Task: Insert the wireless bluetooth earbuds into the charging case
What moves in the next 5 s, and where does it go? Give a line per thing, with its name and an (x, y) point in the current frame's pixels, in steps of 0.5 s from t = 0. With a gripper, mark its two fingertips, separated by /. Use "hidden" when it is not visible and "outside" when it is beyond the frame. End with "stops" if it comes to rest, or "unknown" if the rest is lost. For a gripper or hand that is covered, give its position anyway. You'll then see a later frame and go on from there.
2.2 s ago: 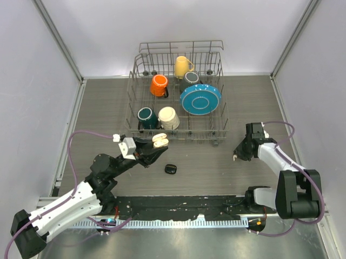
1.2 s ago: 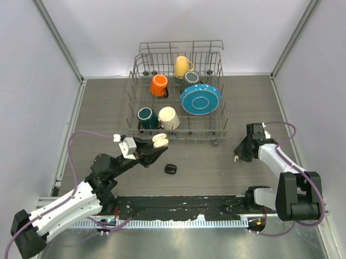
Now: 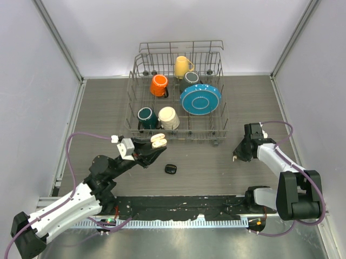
cream charging case: (158, 141) (158, 141) (159, 141) (159, 141) (160, 141) (161, 141) (164, 140) (167, 138) stops
white earbud: (235, 158) (234, 158) (234, 158) (234, 159) (235, 150) (235, 141) (229, 126) (202, 127) hidden hidden hidden
robot's left gripper: (163, 141)/(166, 146) (163, 141)/(166, 146) (163, 141)/(166, 146) (163, 142)/(166, 146) (163, 142)/(166, 147) (165, 142)/(168, 147) (168, 142)/(171, 146) (170, 139)/(173, 144) stops
robot's right gripper: (235, 155)/(238, 157) (233, 154)/(238, 158) (233, 156)/(238, 159) (233, 156)/(237, 159) (234, 156)/(237, 158) (236, 141)/(239, 143) (233, 119)/(236, 120) (203, 122)/(206, 123) (174, 129)/(177, 128) (165, 130)/(168, 129) (162, 134)/(166, 133)

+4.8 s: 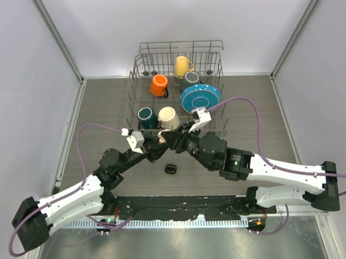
cream charging case: (165, 137) (164, 137) (164, 136) (163, 135) (163, 135) (164, 135) (163, 136) (166, 140) (169, 144) (169, 146) (165, 148)
robot's left gripper: (169, 137)/(172, 142) (169, 137)/(172, 141) (169, 136)/(172, 141) (168, 136)/(171, 140) (167, 135)/(170, 139) (167, 137)/(170, 141) (167, 138)/(170, 142) (167, 138)/(170, 143) (174, 145)/(176, 151) (174, 143)/(176, 148) (167, 149)/(170, 153)
robot's right gripper: (163, 133)/(166, 132) (162, 134)/(166, 133) (161, 132)/(165, 131) (160, 133)/(163, 133) (160, 137)/(164, 136) (159, 138)/(165, 136) (154, 140)/(165, 136) (164, 128)/(177, 125) (167, 123)/(179, 123) (169, 137)/(179, 135) (194, 131)/(206, 134)

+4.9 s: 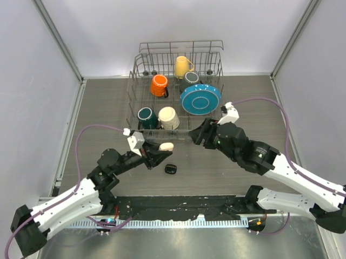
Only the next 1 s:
cream charging case: (166, 147) (153, 154) (155, 164)
robot's left gripper: (169, 147)/(172, 151) (156, 156)/(159, 158) (156, 168)/(160, 168)
robot's right gripper: (191, 132)/(203, 134) (202, 132)/(214, 136) (203, 133)/(215, 137)

